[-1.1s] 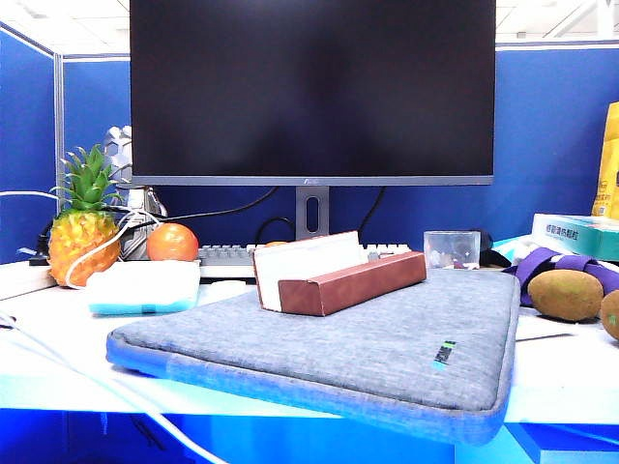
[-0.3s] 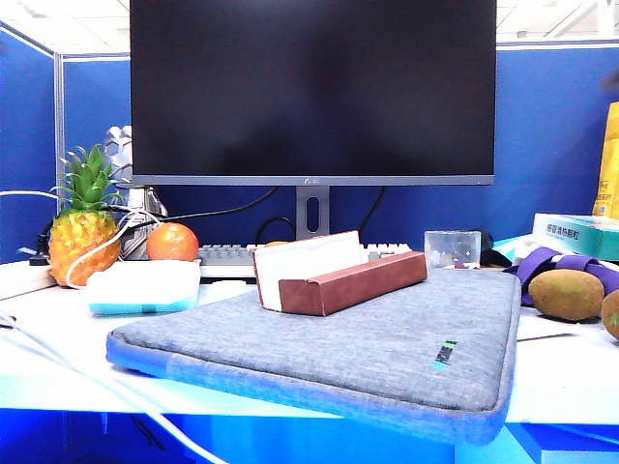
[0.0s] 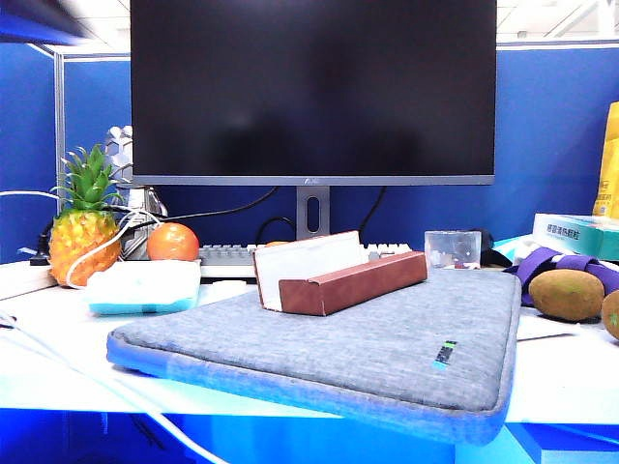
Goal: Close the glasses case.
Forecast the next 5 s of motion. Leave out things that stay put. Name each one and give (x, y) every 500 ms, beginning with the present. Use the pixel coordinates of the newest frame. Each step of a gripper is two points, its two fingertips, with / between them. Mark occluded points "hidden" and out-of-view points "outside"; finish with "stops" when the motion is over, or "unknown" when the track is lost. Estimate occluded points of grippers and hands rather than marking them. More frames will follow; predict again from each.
brown leather glasses case: (335, 275) (335, 275) (335, 275) (335, 275) (335, 275) (373, 275) (439, 283) (425, 292) (366, 278) (320, 255) (312, 271)
grey fabric laptop sleeve: (348, 346) (348, 346) (348, 346) (348, 346) (348, 346) (366, 350) (431, 366) (440, 370) (411, 365) (359, 357) (356, 357)
round orange fruit: (278, 265) (278, 265) (278, 265) (278, 265) (278, 265) (278, 265) (279, 265) (279, 265) (270, 265) (247, 263) (246, 263)
robot's left gripper: (85, 39)/(95, 34) (180, 80)/(187, 78) (244, 158)/(249, 156) (274, 228)/(279, 226) (283, 244)/(288, 241) (340, 255)/(346, 251) (404, 261)/(410, 257) (377, 283)/(380, 282) (297, 267)/(298, 267) (281, 213)/(281, 213) (274, 222)/(314, 214)
robot's right gripper: outside (503, 40)/(503, 40) (443, 148)/(443, 148) (428, 131)/(428, 131) (444, 153)/(444, 153) (445, 155)/(445, 155) (444, 150)/(444, 150) (444, 151)/(444, 151) (444, 149)/(444, 149) stops

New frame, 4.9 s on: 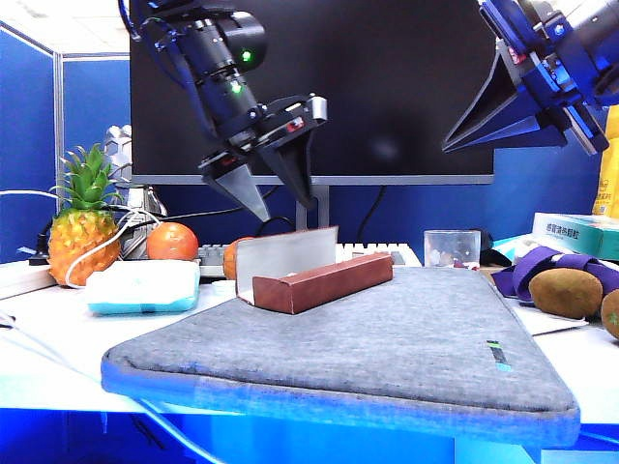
brown leather glasses case: (312, 271) (312, 271) (312, 271) (313, 271) (346, 279) (362, 282) stops
robot's left gripper: (276, 221)/(315, 212) (239, 191)/(282, 205) (240, 215)/(244, 215) (266, 270)/(272, 269) (337, 271)/(344, 269) (306, 146)/(313, 145) outside outside outside outside outside
robot's right gripper: (445, 146)/(445, 146) (445, 148)/(445, 148) (446, 150)/(446, 150) (446, 150)/(446, 150) (445, 160)/(445, 160) (435, 132)/(435, 132) outside outside outside outside outside

